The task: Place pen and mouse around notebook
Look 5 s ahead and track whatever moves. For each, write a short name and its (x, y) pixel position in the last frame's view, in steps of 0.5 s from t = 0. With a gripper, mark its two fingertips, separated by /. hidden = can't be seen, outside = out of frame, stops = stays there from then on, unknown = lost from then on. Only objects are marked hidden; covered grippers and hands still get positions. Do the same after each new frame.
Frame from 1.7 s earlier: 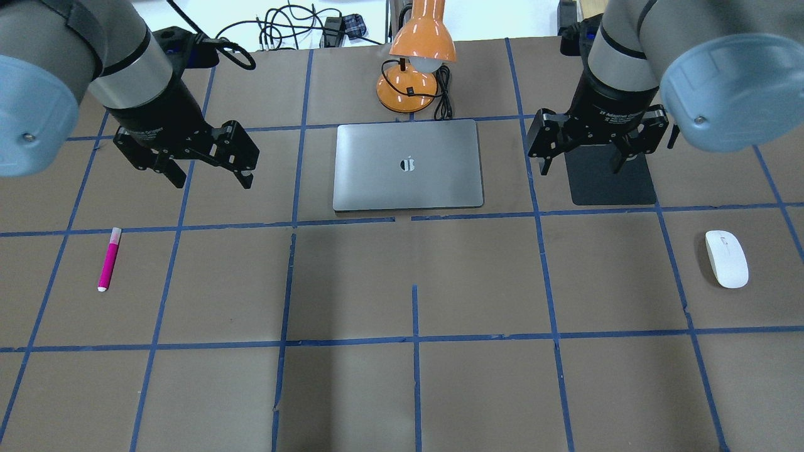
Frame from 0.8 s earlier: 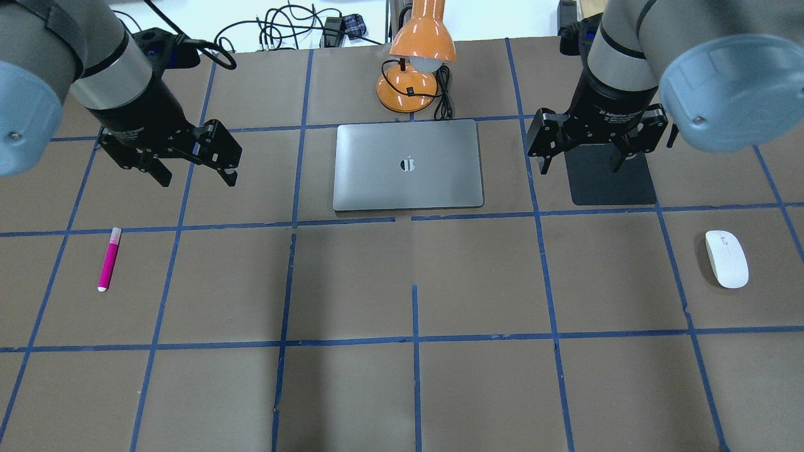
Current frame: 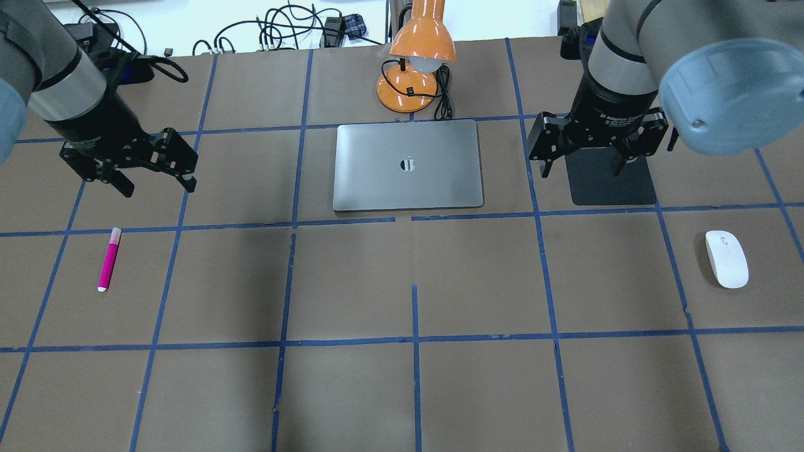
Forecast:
pink pen: (109, 260) (109, 260) (109, 260) (109, 260) (109, 260) (109, 260) (109, 260) (110, 259) (107, 257) (119, 234) (167, 210)
robot's left gripper: (136, 192)/(193, 188) (86, 215)/(134, 210) (68, 231)/(113, 227) (68, 242)/(111, 239) (84, 255)/(125, 250) (96, 258)/(125, 255) (100, 258)/(123, 255) (105, 259)/(119, 257) (105, 257)/(112, 257) (111, 240)/(119, 238) (156, 205)/(164, 202)
robot's right gripper: (545, 172)/(609, 171) (548, 172)/(612, 170) (555, 171)/(619, 169) (594, 174)/(656, 174) (661, 207)/(717, 206) (681, 222)/(734, 221) (686, 231)/(737, 229) (699, 242)/(749, 239) (701, 248)/(749, 242) (703, 259)/(750, 253) (702, 265)/(748, 260)

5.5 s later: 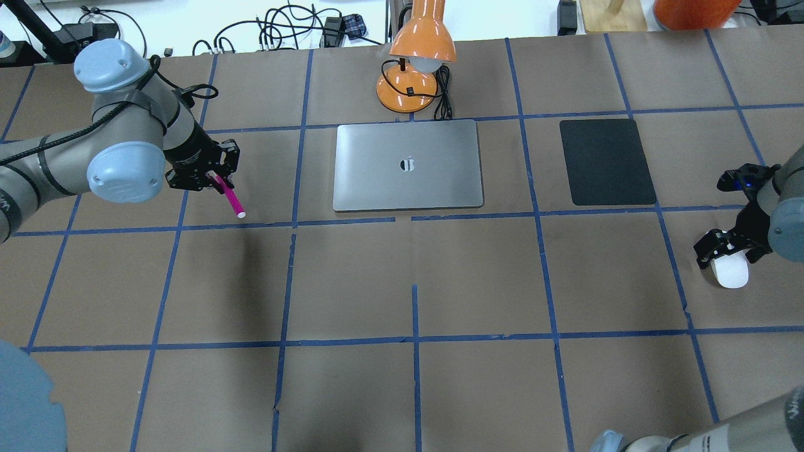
pink pen: (226, 191) (312, 206) (366, 228) (399, 233) (408, 240) (410, 245) (412, 248) (415, 250) stops
white computer mouse: (726, 259) (725, 259) (736, 232) (677, 180) (632, 164) (617, 166) stops
robot's left gripper: (224, 190)/(231, 186) (308, 207)/(314, 202) (363, 231)/(367, 224) (397, 237)/(399, 230) (406, 245)/(408, 237) (406, 248)/(408, 241) (406, 253)/(408, 245) (411, 255)/(413, 247) (406, 260)/(415, 231) (366, 233)/(395, 198) (311, 204)/(353, 177)
robot's right gripper: (702, 264)/(748, 259) (706, 264)/(742, 261) (718, 243)/(750, 240) (665, 180)/(696, 175) (612, 167)/(641, 165) (601, 171)/(629, 169) (595, 164)/(637, 161) (593, 130)/(639, 125) (585, 140)/(644, 136) (583, 149)/(648, 143) (574, 130)/(639, 123)

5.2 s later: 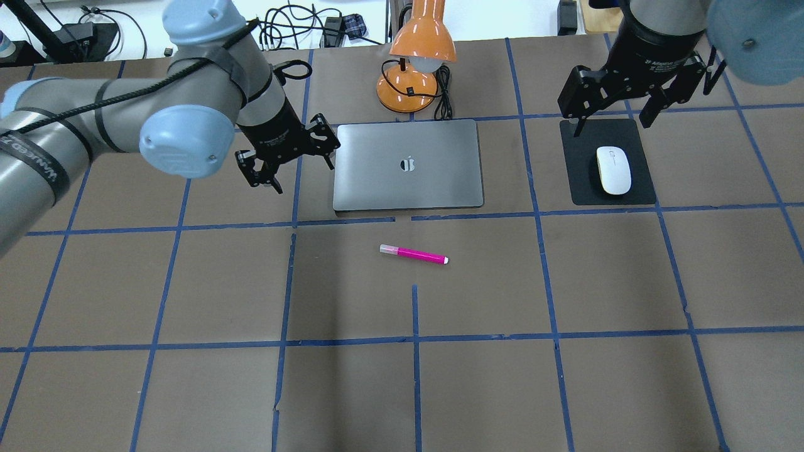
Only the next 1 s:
robot's left gripper: (283, 190)/(330, 168) (227, 162)/(283, 152) (196, 159)/(255, 155)
robot's right gripper: (575, 131)/(640, 123) (565, 129)/(630, 123) (556, 130)/(623, 128)

